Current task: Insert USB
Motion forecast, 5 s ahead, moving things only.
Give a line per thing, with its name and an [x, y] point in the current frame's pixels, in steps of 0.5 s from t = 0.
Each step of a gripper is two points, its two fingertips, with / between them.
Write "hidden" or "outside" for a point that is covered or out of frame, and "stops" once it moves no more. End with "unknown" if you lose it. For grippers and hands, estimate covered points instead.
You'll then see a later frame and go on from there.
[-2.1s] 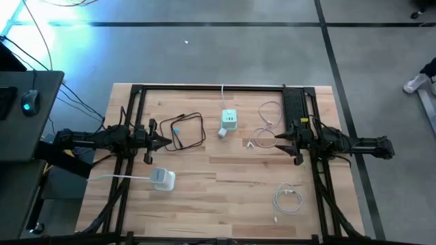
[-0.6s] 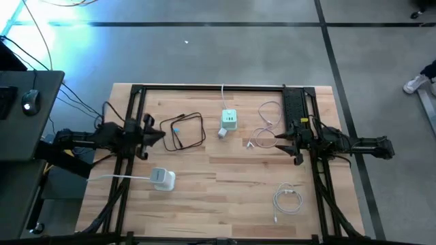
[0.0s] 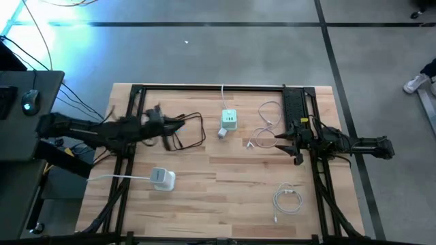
white USB charger: [222, 133] [222, 133] hidden hidden hidden hidden hidden hidden hidden [245, 167] [245, 164]
robot's left gripper: [186, 121]/[187, 123] [216, 130]/[218, 135] [219, 130]/[224, 138] [218, 127]/[224, 134] [219, 130]/[224, 138] [214, 131]/[218, 139] [215, 131]/[218, 139] [219, 138]/[221, 142] [240, 153]/[239, 158] [248, 167]/[246, 172] [250, 162]/[248, 168]

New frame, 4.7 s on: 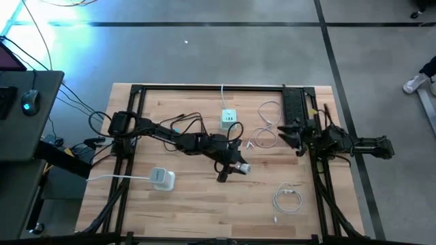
white USB charger: [245, 168] [246, 161] [246, 155] [245, 157] [245, 159] [245, 161] [245, 157] [245, 157] [245, 158] hidden hidden
robot's left gripper: [249, 167]/[247, 172] [250, 159]/[248, 165] [248, 155]/[247, 160] [247, 156]/[246, 161] [247, 158]/[246, 164] [246, 157]/[246, 163] [246, 155]/[246, 161] [246, 157]/[246, 162] [242, 151]/[242, 159] [223, 136]/[226, 142] [214, 139]/[218, 143]
robot's right gripper: [278, 133]/[277, 128] [273, 147]/[271, 138] [261, 152]/[260, 143] [254, 162]/[248, 154] [247, 160]/[243, 155] [246, 161]/[244, 158] [246, 164]/[242, 159] [246, 160]/[243, 156] [248, 156]/[246, 151] [278, 130]/[281, 125] [291, 130]/[295, 127]

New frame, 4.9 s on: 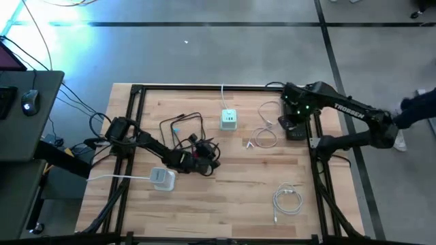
robot's right gripper: [290, 127]/[295, 126] [295, 130]/[295, 125] [297, 130]/[296, 126] [295, 126]/[295, 121] [294, 126]/[293, 122] [295, 129]/[294, 124] [294, 129]/[293, 124] [295, 129]/[295, 122] [294, 129]/[294, 121] [296, 124]/[295, 115] [292, 128]/[291, 119]

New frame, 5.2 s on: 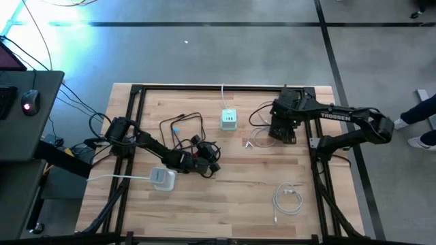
pale pink USB cable: [264, 125] [263, 125] [266, 127] [269, 128] stops
robot's left gripper: [217, 142]/[220, 147] [217, 142]/[220, 147] [217, 143]/[220, 147] [217, 143]/[220, 147] [217, 143]/[220, 147] [217, 143]/[220, 147] [217, 143]/[220, 148] [217, 144]/[221, 148] [218, 147]/[221, 152] [217, 147]/[220, 152] [226, 140]/[229, 145]
robot's right gripper: [284, 134]/[284, 125] [283, 134]/[284, 127] [297, 130]/[297, 124] [277, 118]/[279, 112] [260, 123]/[263, 118] [264, 122]/[266, 117] [263, 121]/[267, 117] [265, 123]/[265, 122] [263, 104]/[263, 104] [277, 108]/[277, 108] [267, 116]/[267, 116]

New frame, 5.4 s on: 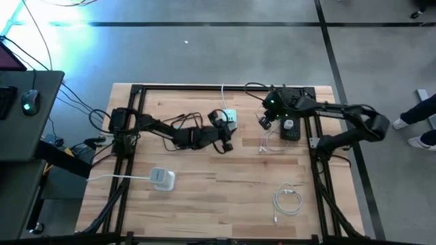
pale pink USB cable: [272, 129] [272, 128] [272, 128] [272, 127] [272, 126] [271, 130] [271, 131] [270, 133] [270, 137] [272, 138] [275, 136]
robot's left gripper: [234, 122]/[236, 128] [231, 118]/[234, 123] [232, 120]/[235, 125] [232, 123]/[235, 128] [245, 119]/[247, 125] [259, 120]/[261, 126] [260, 127]/[261, 133] [261, 128]/[261, 130] [260, 133]/[260, 133] [259, 136]/[259, 136] [253, 134]/[253, 138]
robot's right gripper: [264, 115]/[264, 114] [263, 124]/[266, 119] [265, 126]/[265, 126] [260, 109]/[260, 109] [260, 114]/[260, 114] [255, 124]/[255, 124] [254, 125]/[254, 125] [254, 126]/[254, 126] [254, 133]/[255, 131] [255, 136]/[256, 133] [260, 127]/[260, 127]

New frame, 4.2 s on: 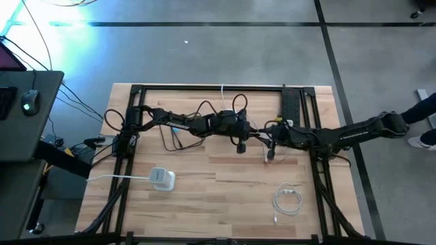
pale pink USB cable: [270, 139] [273, 137] [276, 135] [279, 133] stops
robot's left gripper: [260, 134]/[260, 134] [259, 136]/[259, 136] [243, 131]/[244, 135] [217, 131]/[218, 134] [201, 133]/[203, 134] [197, 136]/[199, 138] stops
robot's right gripper: [254, 135]/[255, 131] [256, 135]/[256, 134] [266, 122]/[266, 122] [286, 121]/[286, 121] [291, 121]/[291, 121] [294, 117]/[294, 117] [291, 118]/[291, 118] [291, 120]/[291, 120] stops

